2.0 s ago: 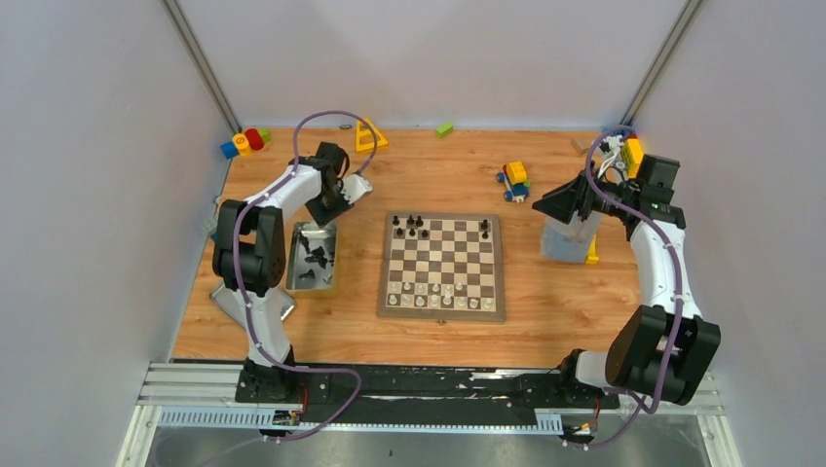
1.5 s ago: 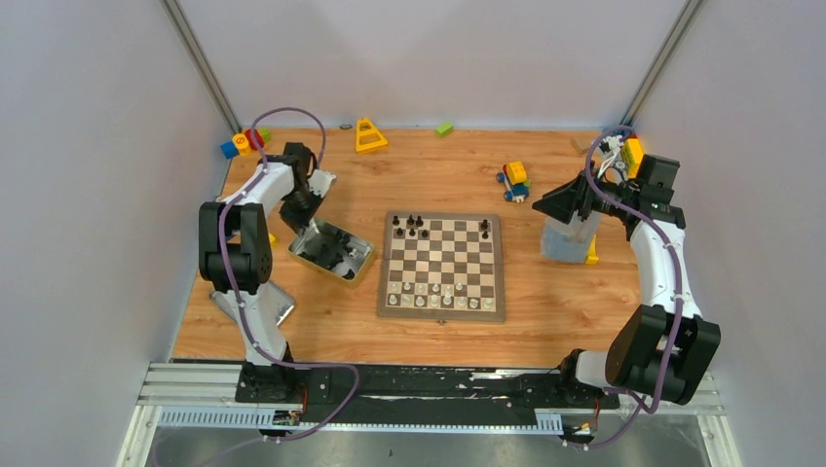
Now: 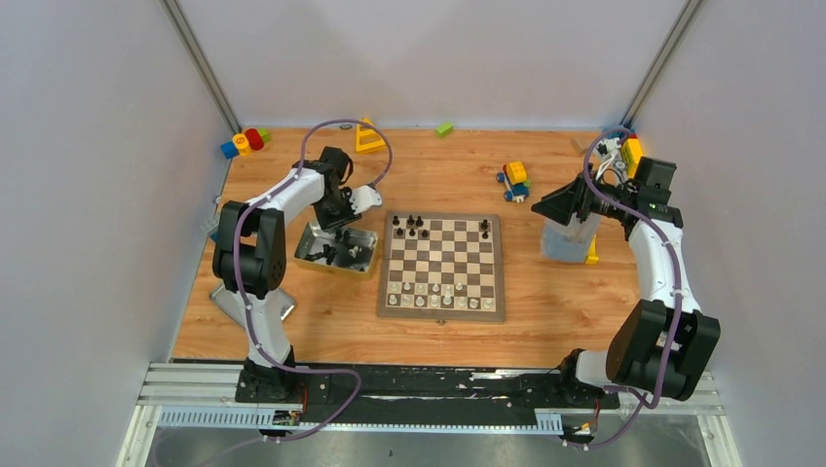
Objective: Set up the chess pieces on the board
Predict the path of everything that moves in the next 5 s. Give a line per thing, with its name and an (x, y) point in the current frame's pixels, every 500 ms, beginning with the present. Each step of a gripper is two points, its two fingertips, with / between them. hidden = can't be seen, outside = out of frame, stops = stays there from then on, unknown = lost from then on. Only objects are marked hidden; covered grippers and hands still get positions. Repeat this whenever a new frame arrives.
yellow metal tin of chess pieces: (336, 250) (338, 260) (336, 267) stops
robot's left gripper: (330, 225)/(332, 232) (312, 253)/(314, 255) (311, 246)/(319, 254) (338, 255)/(341, 259) (346, 255)/(349, 258) (344, 255)/(349, 259) (342, 259)/(347, 263) (341, 260)/(343, 262) (337, 260)/(341, 263) stops

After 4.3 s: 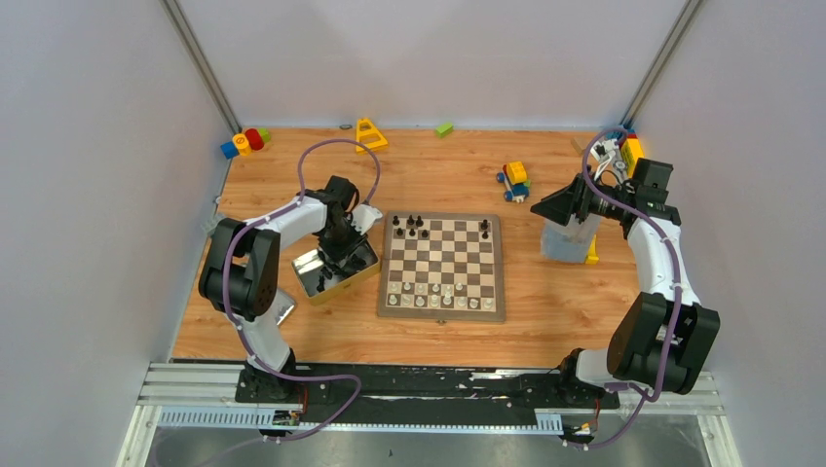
robot's left gripper: (336, 259)/(342, 265) (334, 259)/(339, 263) (334, 259)/(336, 261) (344, 240)/(346, 243) (417, 238)/(417, 242) (434, 247)/(434, 251) (433, 247)/(434, 251) (432, 246)/(433, 250) (432, 247)/(432, 250) (431, 234)/(433, 255) (390, 225)/(398, 250)
robot's right gripper: (532, 206)/(541, 199) (532, 207)/(541, 200) (530, 208)/(538, 201) (507, 207)/(513, 199) (464, 212)/(465, 207) (444, 228)/(442, 226) (435, 240)/(434, 239) (433, 243)/(433, 243) (433, 242)/(433, 242) (434, 243)/(435, 243) (474, 254)/(475, 254)

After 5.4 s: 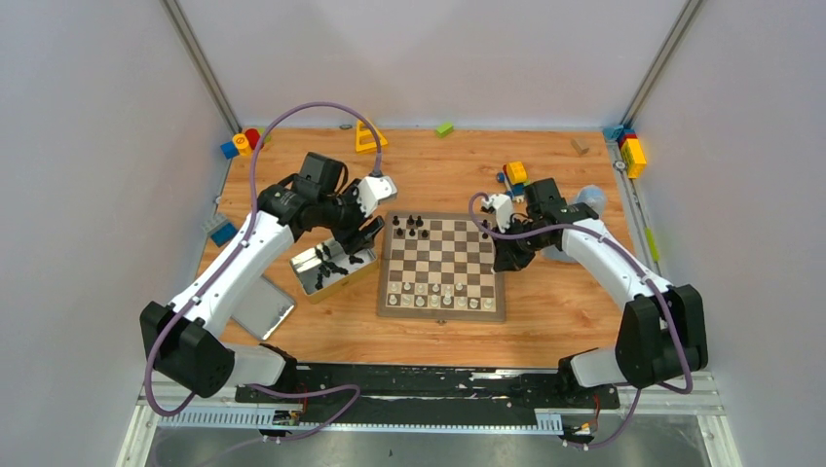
robot's left gripper: (362, 223)/(374, 246) (360, 221)/(372, 244) (359, 221)/(371, 244) (359, 221)/(371, 244) (359, 222)/(371, 245) (359, 222)/(371, 245) (359, 222)/(371, 245) (358, 223)/(371, 246) (351, 231)/(364, 253) (343, 241)/(353, 251) (335, 240)/(348, 251)
robot's right gripper: (495, 268)/(496, 268) (491, 282)/(492, 281) (488, 288)/(488, 287) (486, 289)/(487, 289) (487, 289)/(488, 288) (488, 290)/(490, 288) (488, 293)/(490, 289) (487, 295)/(490, 290) (480, 279)/(484, 272) (483, 254)/(489, 247) (485, 261)/(490, 254)

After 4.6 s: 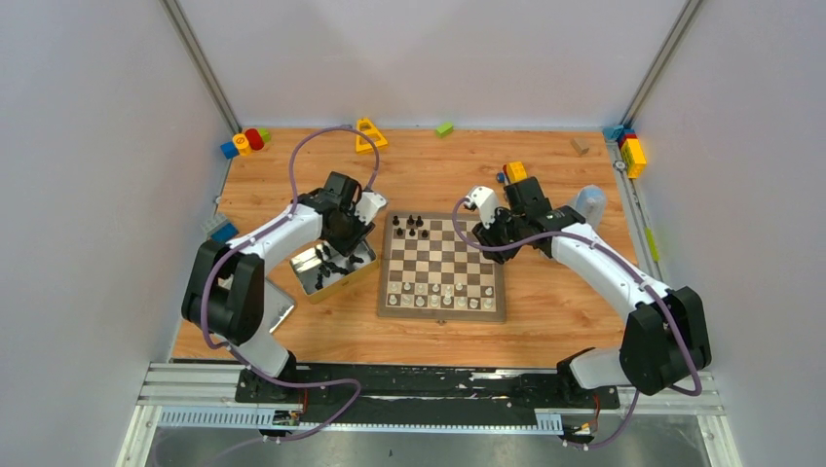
robot's left gripper: (344, 244)/(353, 252) (331, 237)/(344, 249) (331, 235)/(337, 242) (332, 246)/(333, 249) (331, 246)/(331, 247) (333, 224)/(334, 238) (340, 240)/(350, 251) (353, 247)/(362, 252) (350, 249)/(359, 253) (346, 248)/(356, 252) (298, 231)/(319, 241)
robot's right gripper: (485, 256)/(490, 249) (484, 261)/(490, 254) (485, 265)/(490, 258) (484, 266)/(489, 259) (484, 266)/(489, 259) (484, 266)/(489, 259) (484, 267)/(489, 260) stops

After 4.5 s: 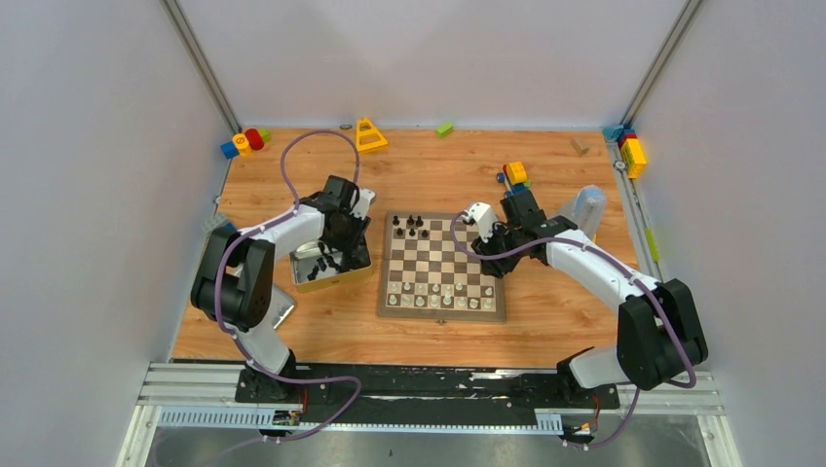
yellow metal tin of chess pieces: (332, 262) (328, 264) (324, 266) (320, 265) (315, 252) (316, 254) (318, 255) (321, 253) stops
robot's left gripper: (345, 248)/(356, 253) (293, 233)/(313, 242) (280, 260)/(295, 265) (288, 251)/(290, 251) (286, 222)/(296, 226) (302, 229)/(314, 235) (338, 246)/(347, 253) (348, 249)/(357, 255) (350, 244)/(355, 247) (349, 244)/(350, 245) (344, 246)/(344, 246)

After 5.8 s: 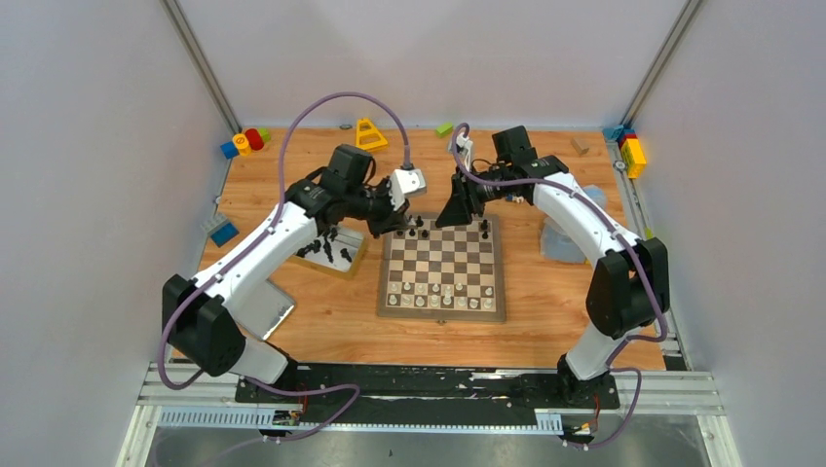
white chess pawn: (408, 228) (418, 231) (422, 232) (422, 232) (422, 232) (422, 233) (421, 233) (441, 216) (450, 198) (449, 190) (450, 187)
robot's left gripper: (408, 226)/(408, 226) (418, 237)/(418, 237) (419, 238)/(419, 238) (419, 238)/(419, 238) (419, 237)/(419, 237) (418, 237)/(418, 237) (418, 236)/(419, 239) (404, 206)/(416, 229) (431, 176)/(436, 185) (441, 178)/(443, 181) (448, 186)/(450, 188)
robot's right gripper: (437, 223)/(440, 217) (431, 229)/(432, 226) (424, 229)/(425, 226) (419, 233)/(420, 231) (419, 233)/(420, 232) (419, 234)/(420, 233) (420, 235)/(420, 234) (443, 217)/(444, 216) (455, 195)/(455, 195) (454, 187)/(453, 187) (455, 184)/(454, 184)

